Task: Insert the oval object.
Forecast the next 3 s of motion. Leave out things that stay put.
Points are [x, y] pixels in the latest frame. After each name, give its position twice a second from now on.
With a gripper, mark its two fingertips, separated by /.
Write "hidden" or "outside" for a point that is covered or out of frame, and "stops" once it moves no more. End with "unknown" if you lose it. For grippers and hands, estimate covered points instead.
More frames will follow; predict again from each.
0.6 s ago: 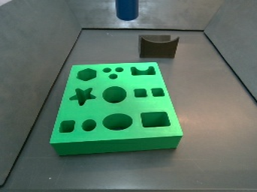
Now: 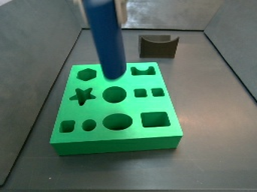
blue oval peg: [107, 38] [114, 64] [119, 85] [114, 85] [114, 91] [114, 98] [114, 105]
robot gripper: [88, 26]/[121, 26] [96, 53]/[129, 57] [103, 72]/[133, 83] [106, 68]/[125, 88] [107, 75]/[121, 96] [109, 82]/[117, 105] [110, 89]/[112, 113]

